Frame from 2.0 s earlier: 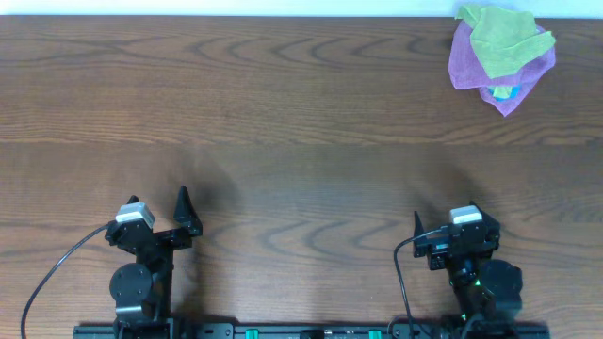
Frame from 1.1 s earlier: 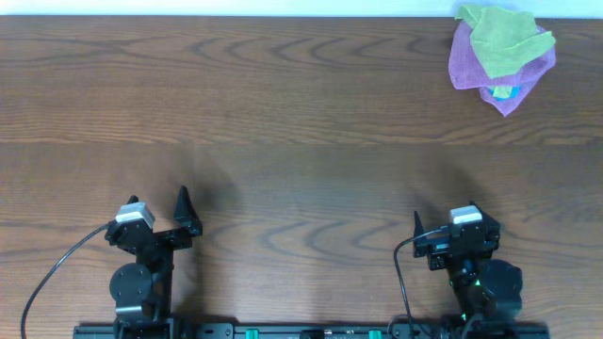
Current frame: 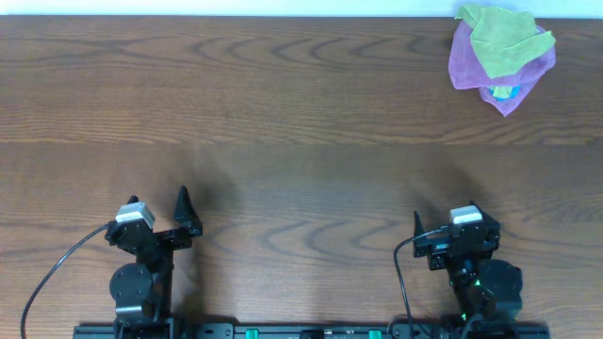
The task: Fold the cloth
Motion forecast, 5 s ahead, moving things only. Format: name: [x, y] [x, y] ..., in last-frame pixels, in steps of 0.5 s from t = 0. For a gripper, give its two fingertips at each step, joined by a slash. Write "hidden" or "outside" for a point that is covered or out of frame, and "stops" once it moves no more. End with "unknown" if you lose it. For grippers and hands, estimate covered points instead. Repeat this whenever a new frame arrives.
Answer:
green cloth: [504, 40] [504, 40] [504, 40] [504, 40] [504, 40] [501, 37] [497, 34] [492, 30] [397, 92] [344, 139] [293, 196]
robot's right gripper: [417, 214]/[468, 204] [451, 174]/[513, 175] [501, 79]/[560, 92] [537, 22]/[585, 39] [570, 18]/[587, 47] [553, 22]/[566, 49] [549, 27]/[549, 27] outside [391, 42]/[391, 42] [303, 127]/[304, 126] [268, 179]/[294, 138]

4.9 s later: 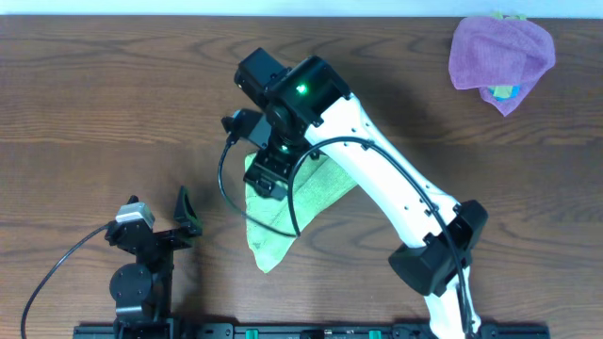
green cloth: [293, 196] [293, 196] [293, 196] [293, 196] [293, 196] [293, 196] [295, 196] [303, 199] [314, 212] stops
robot's right gripper: [264, 194]/[289, 152] [333, 114]/[333, 114] [340, 130]/[340, 130] [359, 179]/[369, 173] [338, 185]/[353, 178] [344, 171]/[360, 166] [348, 173]/[348, 173] [364, 195]/[364, 195] [363, 219]/[397, 217] [359, 172]/[359, 172] [334, 173]/[334, 173]

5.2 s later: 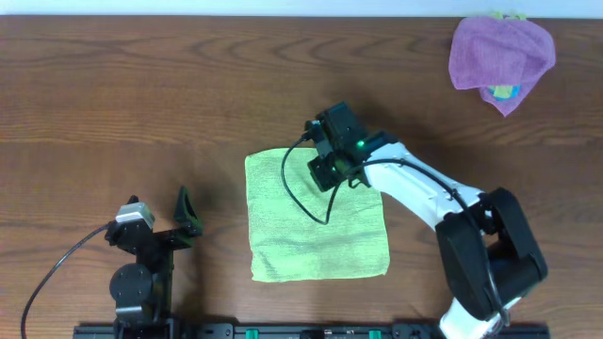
green cloth: [317, 215] [315, 213] [311, 203] [320, 184] [332, 162] [336, 158] stops
robot's left gripper: [138, 197]/[183, 188] [138, 197]/[183, 188] [138, 197]/[183, 188] [138, 197]/[183, 188] [138, 197]/[183, 188] [138, 197]/[183, 188] [138, 197]/[183, 187] [161, 193]/[199, 188] [236, 201]/[264, 211] [251, 163]/[284, 176] [277, 143]/[308, 158]
robot's right gripper: [320, 172]/[320, 172] [318, 176]/[318, 176] [306, 158]/[306, 158] [346, 128]/[346, 128] [345, 122]/[345, 122] [322, 127]/[347, 120] [336, 113]/[380, 96] [411, 209]/[470, 185] [413, 226]/[470, 205] [407, 220]/[464, 199] [399, 220]/[454, 197]

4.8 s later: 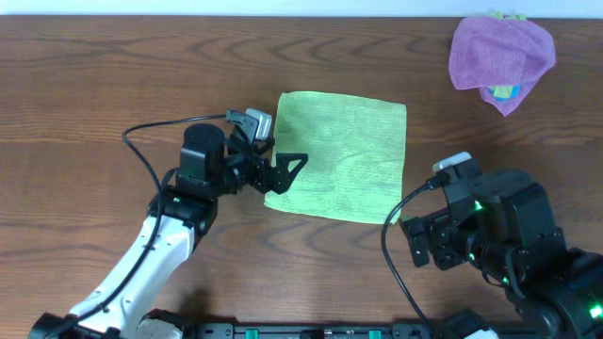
robot's left gripper: [276, 141]/[307, 157] [265, 174]/[298, 181] [248, 200]/[283, 204] [243, 194]/[277, 195] [242, 199]/[270, 195] [255, 195]/[277, 189] [270, 201]/[294, 197] [269, 202]/[294, 196] [267, 205]/[275, 203] [270, 202]/[277, 200] [278, 200]/[279, 200]
robot's right gripper: [401, 222]/[457, 200] [400, 216]/[456, 196] [444, 226]/[503, 227] [398, 230]/[434, 236] [395, 231]/[423, 243] [391, 221]/[413, 234] [391, 213]/[410, 227] [396, 214]/[415, 229] [401, 211]/[419, 224] [403, 209]/[420, 222] [402, 206]/[419, 220]

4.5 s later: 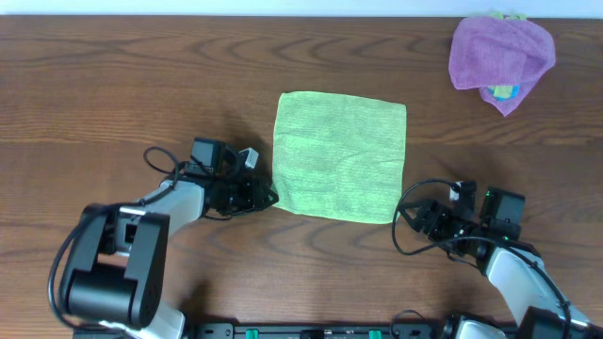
robot's left gripper: [270, 202]/[277, 200] [278, 200]/[279, 200] [280, 184]/[281, 184] [278, 189]/[279, 189] [271, 193]/[271, 193] [273, 186]/[274, 185] [256, 189]/[259, 189] [253, 190]/[269, 186] [268, 199]/[282, 195] [274, 203]/[275, 203] [277, 185]/[278, 185]
robot's right gripper: [403, 209]/[420, 222] [402, 206]/[419, 220] [394, 205]/[405, 218] [391, 213]/[399, 224] [393, 217]/[398, 225] [388, 213]/[396, 224] [388, 212]/[396, 224] [387, 212]/[396, 224] [388, 211]/[397, 223] [395, 215]/[395, 215] [396, 215]/[396, 215]

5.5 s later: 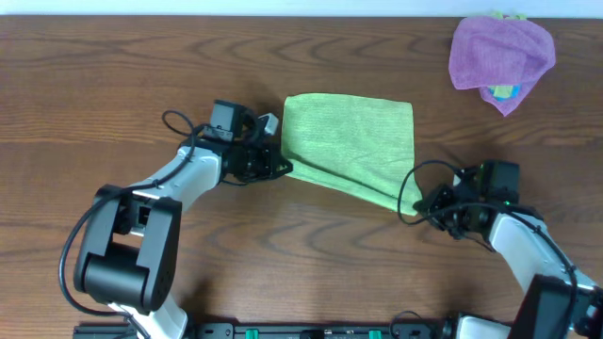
green cloth: [351, 147] [354, 142] [352, 137] [347, 127] [346, 123] [346, 118] stops
robot's left gripper: [293, 168]/[293, 168] [301, 163]/[302, 163] [303, 146]/[303, 146] [286, 123]/[287, 123] [281, 112]/[282, 112] [284, 102]/[284, 102] [289, 84]/[290, 84] [290, 79]/[290, 79] [288, 95]/[288, 95] [288, 100]/[288, 100] [277, 105]/[298, 102]
robot's right gripper: [417, 205]/[417, 205] [423, 180]/[423, 180] [413, 167]/[413, 167] [412, 151]/[412, 151] [409, 128]/[409, 128] [407, 115]/[407, 115] [411, 106]/[411, 106] [412, 101]/[412, 101] [410, 116]/[410, 116] [408, 113]/[414, 118] [408, 111]/[418, 121]

